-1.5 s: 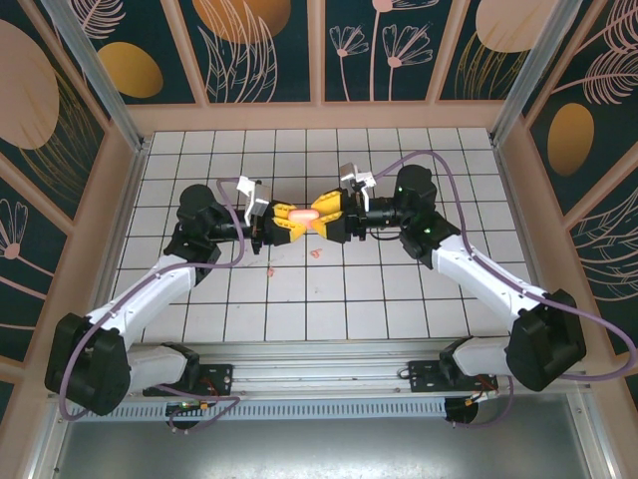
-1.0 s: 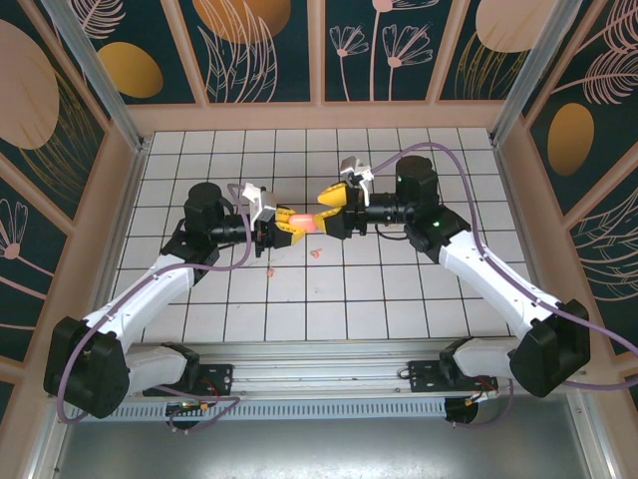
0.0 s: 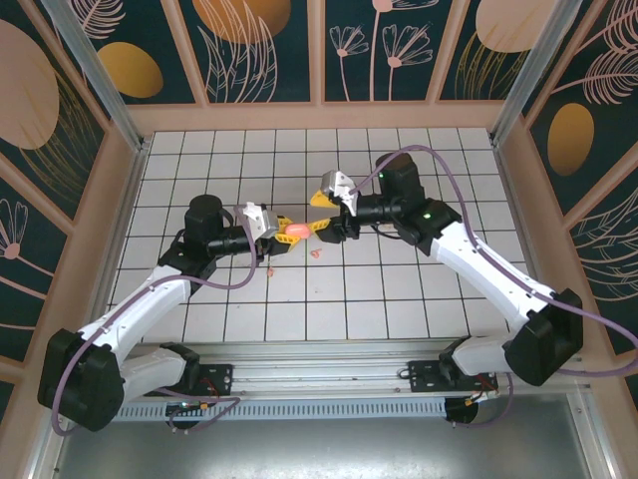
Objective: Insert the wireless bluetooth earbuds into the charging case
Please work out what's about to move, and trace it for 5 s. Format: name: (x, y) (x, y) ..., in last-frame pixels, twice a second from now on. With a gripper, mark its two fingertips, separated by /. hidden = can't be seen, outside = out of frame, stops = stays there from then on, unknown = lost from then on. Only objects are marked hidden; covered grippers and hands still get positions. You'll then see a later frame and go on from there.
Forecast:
pink charging case: (297, 232) (297, 231) (298, 230) (298, 229) (301, 229) (304, 229) (304, 229) (303, 225) stops
robot's right gripper: (308, 227)/(311, 205) (299, 231)/(301, 209) (298, 221)/(302, 199) (299, 211)/(305, 191) (303, 211)/(311, 192) (305, 214)/(311, 197) (305, 218)/(308, 204) (304, 226)/(306, 213) (305, 228)/(306, 212) (307, 227)/(307, 221) (311, 226)/(311, 220)

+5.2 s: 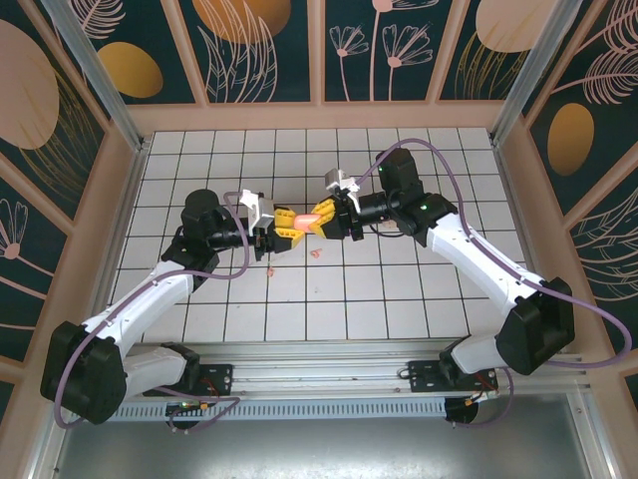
pink charging case: (307, 223) (307, 222) (308, 222) (305, 219) (297, 212) (281, 203) (276, 198) (270, 196) stops
robot's left gripper: (302, 222)/(304, 233) (302, 225)/(303, 231) (301, 229)/(302, 234) (302, 228)/(303, 233) (291, 219)/(292, 223) (277, 211)/(279, 214) (273, 208)/(275, 210) (266, 205)/(268, 207) stops
robot's right gripper: (311, 227)/(311, 220) (309, 227)/(309, 216) (311, 216)/(313, 205) (318, 207)/(323, 192) (326, 195)/(336, 184) (329, 241)/(332, 225) (327, 267)/(323, 253) (317, 261)/(312, 248) (315, 258)/(310, 248) (317, 259)/(313, 252) (320, 257)/(319, 253)

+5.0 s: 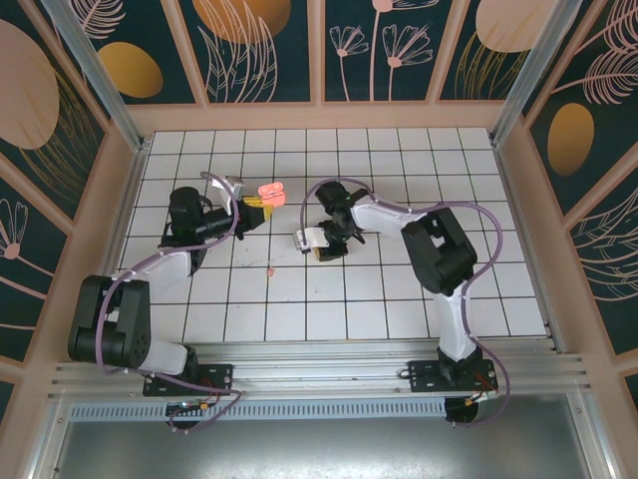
pink charging case: (271, 195) (282, 196) (292, 198) (299, 200) (306, 203) (308, 202) (306, 198) stops
pink earbud: (317, 251) (325, 246) (335, 240) (346, 227) (350, 217) (351, 207) (346, 199) (331, 187) (322, 182) (319, 184) (316, 185)
robot's left gripper: (268, 204)/(270, 206) (269, 203)/(271, 206) (287, 205)/(289, 208) (293, 208)/(295, 211) (301, 210)/(303, 214) (303, 210)/(305, 213) (301, 205)/(303, 208) stops
robot's right gripper: (320, 257)/(318, 253) (327, 250)/(327, 246) (333, 244)/(335, 239) (345, 230)/(348, 226) (347, 220)/(350, 216) (350, 210)/(353, 207) (347, 203)/(350, 200) (329, 189)/(332, 187) (322, 185)/(325, 182) (319, 186)/(321, 184) (317, 187)/(319, 184)

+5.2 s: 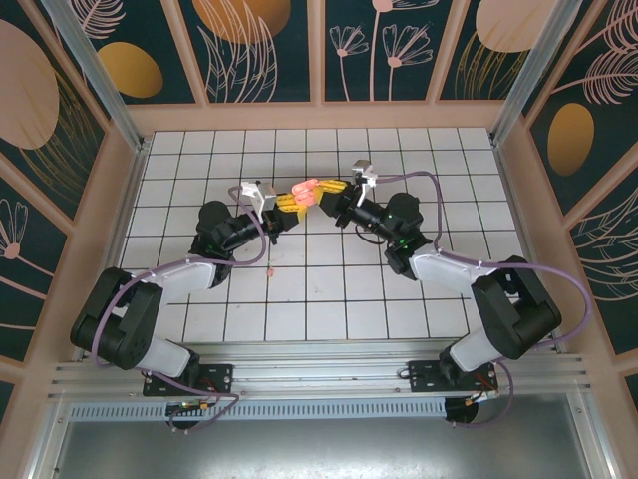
pink charging case: (306, 193) (305, 191) (305, 191) (305, 192) (305, 192) (305, 192) (305, 192) (278, 191) (245, 190) (218, 189) (218, 189)
pink earbud: (315, 186) (312, 187) (312, 188) (312, 189) (311, 190) (312, 190) (312, 190) (285, 188) (251, 187) (223, 186) (223, 186)
robot's left gripper: (302, 201)/(305, 205) (301, 199)/(304, 203) (301, 200)/(304, 204) (301, 201)/(304, 204) (301, 202)/(304, 205) (302, 202)/(304, 206) (301, 200)/(303, 204) (275, 189)/(278, 191) (229, 186)/(233, 186) (220, 199)/(223, 198) (220, 198)/(223, 197)
robot's right gripper: (316, 188)/(319, 185) (314, 192)/(323, 183) (320, 180)/(329, 173) (319, 181)/(328, 181) (318, 186)/(327, 187) (313, 191)/(323, 192) (323, 181)/(335, 182) (322, 191)/(335, 193) (275, 237)/(289, 239) (264, 266)/(278, 267) (264, 269)/(275, 270)

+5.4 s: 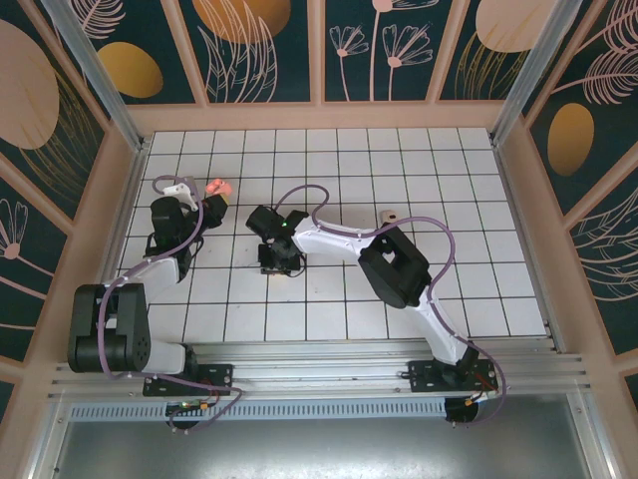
pink earbud: (270, 272) hidden hidden hidden hidden hidden hidden (342, 292) stops
robot's right gripper: (269, 271)/(277, 271) (286, 274)/(292, 274) (307, 277)/(312, 273) (333, 291)/(334, 285) (345, 301)/(343, 294) (345, 298)/(340, 285) (319, 270)/(327, 257) (323, 264)/(336, 274) (336, 267)/(341, 281) (341, 286)/(345, 299) (346, 285)/(349, 297)

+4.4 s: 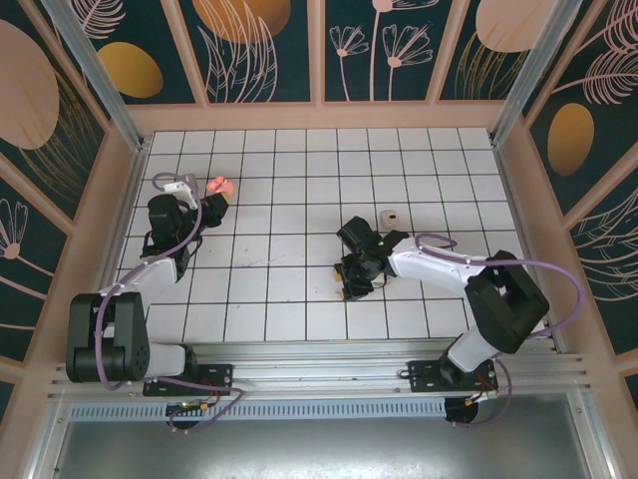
pink charging case: (220, 188) (221, 188) (222, 189) (224, 190) (254, 196) (280, 201) (298, 217) (308, 220) (312, 225) stops
pink earbud: (225, 185) (226, 185) (227, 186) (229, 187) (259, 193) (287, 200) (305, 216) (314, 219) hidden hidden hidden
pink earbud: (342, 292) (342, 292) (342, 291) (341, 286) (344, 250) hidden hidden (322, 195) (305, 209) (306, 213) (306, 217)
robot's left gripper: (221, 197)/(224, 196) (221, 197)/(224, 196) (221, 198)/(224, 197) (222, 198)/(225, 197) (245, 202)/(247, 202) (275, 207)/(277, 208) (295, 224)/(296, 227) (302, 227)/(302, 230) (306, 230)/(306, 233) stops
robot's right gripper: (339, 280)/(343, 294) (346, 285)/(349, 298) (344, 288)/(346, 297) (344, 288)/(346, 295) (350, 253)/(355, 258) (348, 209)/(354, 211) (335, 196)/(342, 195) (326, 191)/(332, 188) (305, 211)/(310, 205) (309, 220)/(313, 214) (307, 224)/(311, 217)

